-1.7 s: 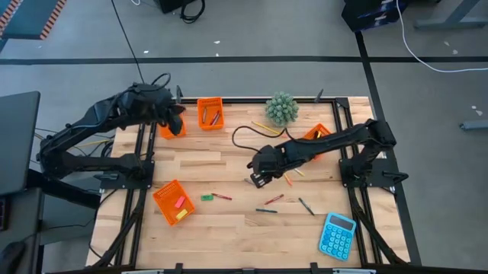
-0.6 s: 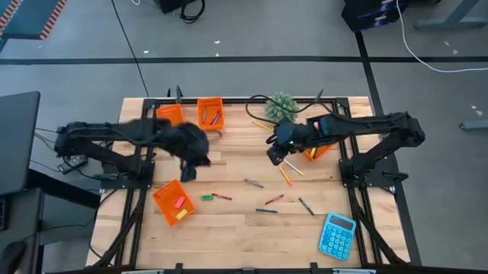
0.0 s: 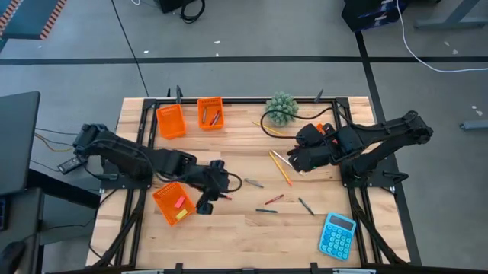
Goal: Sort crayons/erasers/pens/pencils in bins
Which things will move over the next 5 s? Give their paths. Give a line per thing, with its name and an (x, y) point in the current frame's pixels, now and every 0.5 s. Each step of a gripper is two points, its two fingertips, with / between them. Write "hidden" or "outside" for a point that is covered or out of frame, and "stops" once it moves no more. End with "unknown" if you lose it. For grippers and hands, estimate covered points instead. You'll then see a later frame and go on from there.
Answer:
red crayon: (222, 196) (222, 196) (222, 196) (222, 196) (222, 196) (222, 196) (222, 196) hidden hidden hidden (230, 167)
robot's left gripper: (228, 193)/(227, 197) (222, 194)/(219, 200) (216, 193)/(214, 198) (212, 194)/(210, 199) (218, 193)/(217, 198) (216, 193)/(215, 198) (219, 193)/(218, 198) (219, 194)/(218, 197) (219, 195)/(218, 197) (222, 188)/(223, 190) (226, 170)/(226, 172)

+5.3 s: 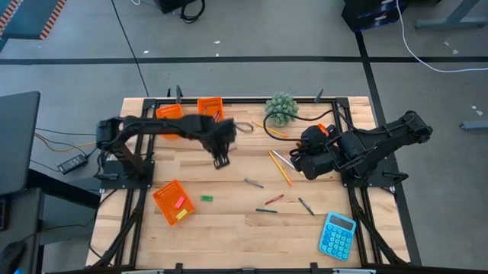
red crayon: (228, 151) hidden hidden hidden hidden (209, 119) stops
robot's left gripper: (223, 153)/(224, 154) (211, 117)/(212, 118) (210, 107)/(211, 108) (210, 115)/(211, 116) (210, 121)/(212, 121) (209, 121)/(213, 122) (213, 108)/(217, 111) (233, 135)/(234, 139) (255, 165)/(254, 170) (254, 179)/(252, 185) (252, 180)/(249, 185)
robot's right gripper: (297, 144)/(304, 139) (297, 143)/(305, 138) (297, 138)/(304, 133) (297, 140)/(304, 135) (297, 135)/(304, 130) (298, 130)/(305, 125) (298, 131)/(305, 126) (306, 148)/(312, 142) (319, 155)/(323, 149) (317, 168)/(321, 161) (315, 164)/(320, 158)

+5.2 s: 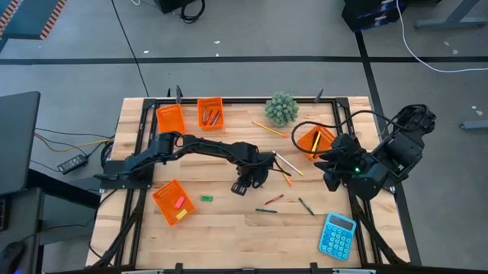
gray crayon: (254, 183) (254, 183) (254, 182) (249, 173) (253, 167) (270, 167) (276, 165) (276, 165) (276, 165) hidden hidden
robot's left gripper: (250, 179)/(248, 184) (250, 180)/(248, 182) (248, 180)/(248, 182) (241, 167)/(241, 167) (232, 141)/(232, 141) (238, 158)/(238, 158) (229, 147)/(229, 147) (217, 121)/(217, 121) (209, 104)/(209, 104) (204, 112)/(204, 112) (207, 108)/(207, 109)
robot's right gripper: (315, 164)/(320, 157) (314, 161)/(319, 154) (314, 160)/(319, 153) (314, 160)/(319, 153) (314, 159)/(319, 153) (312, 156)/(318, 151) (304, 162)/(311, 158) (276, 172)/(283, 168) (263, 175)/(269, 172) (270, 172)/(277, 169) (277, 171)/(284, 169)

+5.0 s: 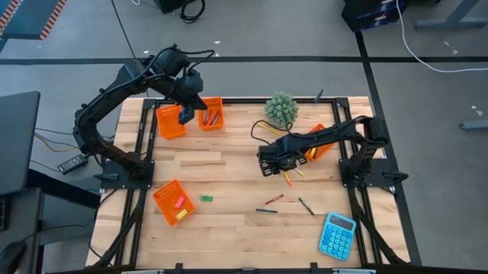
robot's right gripper: (277, 171)/(284, 169) (273, 171)/(280, 169) (274, 172)/(280, 170) (275, 172)/(279, 170) (277, 174)/(280, 173) (277, 173)/(280, 173) (272, 172)/(274, 172) (271, 171)/(273, 171) (272, 170)/(277, 168) (264, 171)/(268, 170) (239, 156)/(243, 156)

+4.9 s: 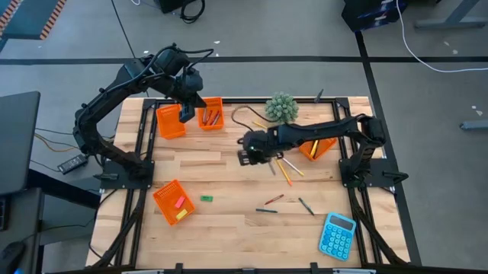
gray crayon: (271, 165) (271, 165) (271, 165) (271, 165) (271, 165) (271, 165) (271, 165) (270, 165) (269, 164) (267, 151) hidden
robot's left gripper: (206, 106)/(206, 106) (202, 104)/(202, 105) (199, 104)/(199, 105) (198, 105)/(198, 106) (198, 105)/(198, 106) (198, 106)/(198, 106) (198, 105)/(198, 106) (198, 105)/(198, 106) (198, 105)/(199, 106) (200, 103)/(200, 104) (219, 93)/(218, 94)
robot's right gripper: (249, 162)/(254, 162) (220, 158)/(224, 156) (262, 158)/(267, 155) (266, 166)/(272, 163) (266, 165)/(271, 162) (267, 166)/(272, 164) (268, 168)/(271, 166) (267, 166)/(269, 165) (267, 163)/(268, 162) (264, 148)/(265, 147) (263, 121)/(265, 120)

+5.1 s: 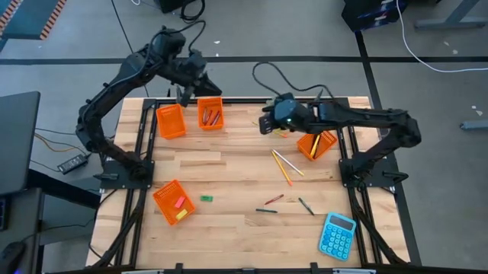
robot's left gripper: (221, 94)/(221, 95) (237, 98)/(236, 101) (242, 96)/(242, 100) (250, 85)/(252, 91) (256, 89)/(263, 100) (256, 83)/(264, 92) (256, 84)/(264, 91) (259, 88)/(264, 93) (261, 90)/(262, 91) (258, 92)/(260, 92) (229, 95)/(230, 96)
robot's right gripper: (266, 116)/(267, 116) (277, 93)/(278, 93) (271, 85)/(272, 85) (268, 79)/(269, 79) (265, 79)/(266, 79) (264, 79)/(265, 80) (264, 79)/(265, 80) (264, 81)/(265, 81) (264, 81)/(265, 81) (263, 86)/(266, 86) (262, 107)/(268, 105)

